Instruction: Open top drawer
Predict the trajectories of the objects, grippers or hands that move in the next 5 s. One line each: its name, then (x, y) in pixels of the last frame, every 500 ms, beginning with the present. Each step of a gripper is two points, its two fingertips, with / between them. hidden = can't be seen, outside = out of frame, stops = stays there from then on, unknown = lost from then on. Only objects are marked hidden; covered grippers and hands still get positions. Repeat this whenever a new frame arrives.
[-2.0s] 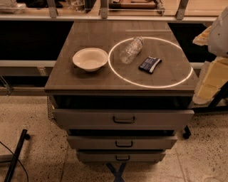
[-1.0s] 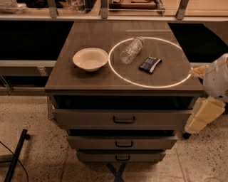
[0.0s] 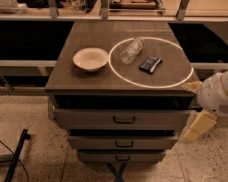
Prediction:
robot gripper with yellow fingers: (182, 86)/(182, 141) (172, 102)/(174, 154) (169, 107)/(170, 159) (165, 108)/(167, 160) (160, 109)/(161, 160) (157, 108)/(157, 156) (159, 107)/(156, 151) (158, 104)/(154, 145) (157, 102)/(153, 143) (156, 104)/(153, 144) (155, 105)/(153, 145)

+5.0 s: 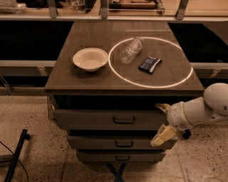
grey top drawer with black handle: (123, 116) (123, 117) (123, 117) (123, 119) (123, 120) (123, 123) (124, 124) stops
robot gripper with yellow fingers: (155, 105)/(153, 145) (156, 106)/(155, 147) (156, 106)/(157, 149) (157, 110)/(156, 144) (156, 114)/(156, 141) (157, 119)/(158, 144) (161, 122)/(165, 149) (161, 117)/(165, 152) (159, 105)/(164, 153) (156, 107)/(160, 154) (154, 110)/(157, 157)

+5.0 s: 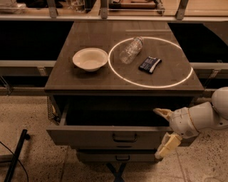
robot gripper with yellow fingers: (154, 110)/(157, 157) (152, 112)/(158, 159) (152, 115)/(160, 163) (155, 119)/(165, 167) (156, 120)/(169, 169) (157, 122)/(174, 172) (160, 126)/(179, 177) (159, 128)/(182, 179) (157, 127)/(177, 177) (154, 126)/(173, 176) (152, 125)/(168, 173)

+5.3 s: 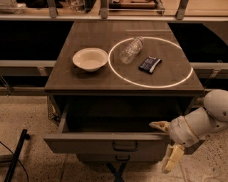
grey top drawer with black handle: (124, 129) (124, 129) (124, 129) (124, 131) (124, 132) (124, 132) (124, 132) (124, 132) (124, 132) (124, 133) (124, 135)
robot gripper with yellow fingers: (150, 124)/(165, 172) (151, 125)/(167, 173) (152, 126)/(170, 176) (158, 130)/(179, 180) (159, 127)/(177, 176) (155, 120)/(170, 168) (152, 120)/(167, 167) (151, 123)/(166, 170) (152, 128)/(169, 176) (155, 133)/(175, 180) (158, 136)/(179, 181)

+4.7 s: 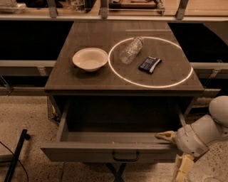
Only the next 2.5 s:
robot gripper with yellow fingers: (155, 135)/(176, 181) (160, 136)/(181, 181) (161, 135)/(182, 181) (163, 131)/(182, 180) (168, 123)/(185, 173) (171, 118)/(186, 168)

